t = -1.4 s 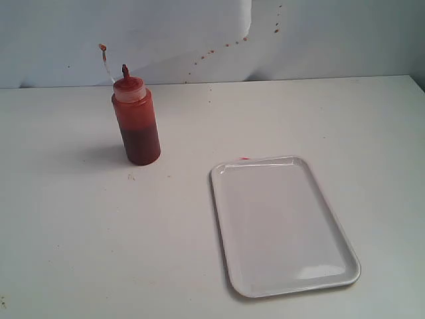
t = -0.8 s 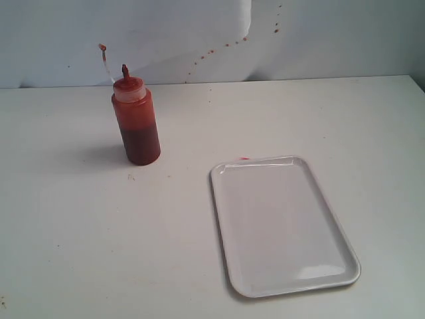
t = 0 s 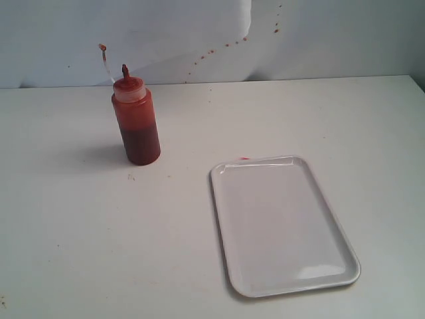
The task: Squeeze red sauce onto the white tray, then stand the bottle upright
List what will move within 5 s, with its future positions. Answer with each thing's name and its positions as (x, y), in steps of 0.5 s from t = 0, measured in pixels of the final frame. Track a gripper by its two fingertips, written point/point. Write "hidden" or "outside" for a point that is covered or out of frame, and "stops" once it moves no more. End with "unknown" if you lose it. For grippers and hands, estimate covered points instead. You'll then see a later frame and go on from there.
robot's left gripper: outside outside outside outside outside outside (94, 133)/(94, 133) (118, 163)/(118, 163) (99, 153)/(132, 172) (109, 139)/(146, 160) (127, 138)/(159, 161)

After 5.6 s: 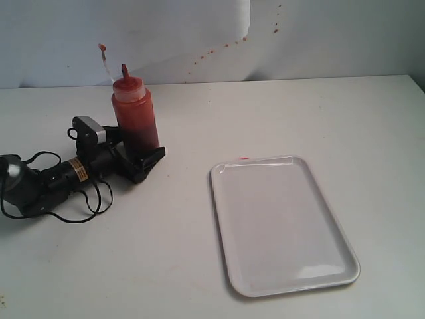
red sauce squeeze bottle: (135, 120) (138, 121) (135, 117) (115, 98) (198, 133) (216, 140) stops
robot's left gripper: (137, 128)/(166, 150) (145, 133)/(164, 149) (141, 120)/(146, 153) (125, 110)/(129, 149) (191, 137)/(194, 177) (195, 136)/(199, 177) stops

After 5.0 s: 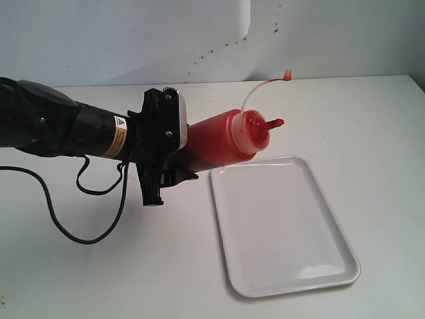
red sauce squeeze bottle: (215, 142) (215, 142) (215, 142) (212, 139) (208, 135) (203, 130) (201, 127) (207, 128) (207, 125) (211, 140) (225, 145)
robot's left gripper: (196, 135)/(197, 176) (196, 135)/(197, 176) (196, 135)/(197, 176) (196, 135)/(197, 176) (196, 135)/(197, 176) (184, 128)/(188, 168) (178, 121)/(183, 160) (170, 92)/(162, 132) (173, 86)/(160, 126) (182, 98)/(163, 135) (206, 104)/(181, 138)
robot's right gripper: outside outside outside outside (378, 33)/(378, 33) (337, 57)/(337, 57) (338, 37)/(338, 37) (319, 52)/(335, 41) (226, 176)/(250, 121) (231, 175)/(257, 118) (237, 191)/(260, 137)

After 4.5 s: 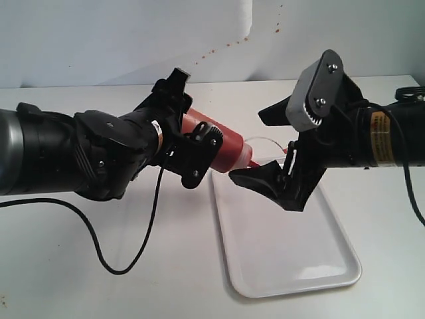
red sauce squeeze bottle: (211, 140) (225, 145) (239, 149) stops
robot's left gripper: (182, 98)/(163, 135) (206, 104)/(181, 138) (222, 109)/(194, 143) (222, 105)/(193, 138) (226, 108)/(196, 141) (226, 108)/(196, 141) (227, 109)/(197, 142) (227, 109)/(197, 142) (225, 107)/(195, 139) (237, 111)/(204, 143) (237, 112)/(205, 145)
robot's right gripper: (231, 175)/(257, 118) (237, 191)/(260, 137) (240, 189)/(265, 137) (234, 189)/(258, 136) (224, 189)/(248, 138) (229, 187)/(253, 137) (236, 182)/(251, 146) (236, 182)/(251, 146) (232, 193)/(253, 135) (225, 181)/(252, 127) (230, 183)/(245, 145)

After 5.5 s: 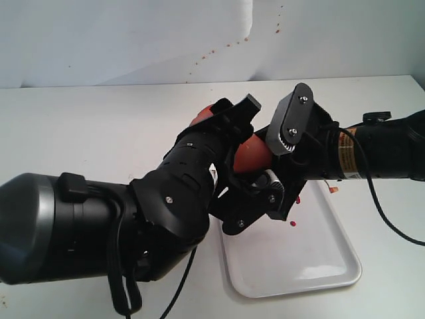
red sauce squeeze bottle: (240, 146) (239, 144) (236, 142) (234, 145) (231, 148) (229, 150) (229, 151) (230, 152) (229, 156) (218, 152) (208, 167)
robot's left gripper: (236, 112)/(205, 144) (234, 108)/(202, 141) (233, 107)/(200, 139) (227, 111)/(195, 143) (225, 111)/(193, 143) (225, 111)/(193, 143) (224, 111)/(194, 145) (222, 113)/(193, 147) (214, 120)/(188, 158) (187, 114)/(172, 157) (175, 137)/(170, 180)
robot's right gripper: (228, 181)/(243, 144) (218, 181)/(245, 128) (225, 187)/(249, 135) (226, 197)/(239, 158) (225, 198)/(239, 159) (225, 197)/(239, 158) (221, 201)/(239, 152) (223, 196)/(237, 157) (222, 197)/(238, 143) (233, 157)/(256, 96) (285, 69)/(337, 18)

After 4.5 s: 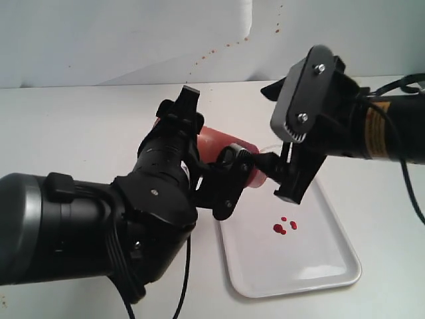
red sauce squeeze bottle: (218, 152) (208, 167) (198, 182) (182, 158) (156, 88) (139, 66) (143, 64) (170, 73) (180, 77) (183, 100) (192, 103)
robot's left gripper: (187, 114)/(172, 157) (175, 137)/(170, 180) (144, 172)/(150, 215) (141, 164)/(162, 205) (89, 96)/(136, 135) (74, 72)/(133, 110) (100, 79)/(155, 120) (144, 106)/(192, 154) (145, 107)/(193, 155) (146, 110)/(193, 158) (126, 105)/(198, 168)
robot's right gripper: (233, 157)/(256, 96) (285, 69)/(337, 18) (303, 63)/(359, 18) (298, 95)/(349, 64) (235, 89)/(280, 78) (189, 73)/(223, 71) (146, 83)/(179, 61) (128, 65)/(172, 45) (129, 66)/(169, 47) (126, 80)/(167, 51) (140, 110)/(178, 75)

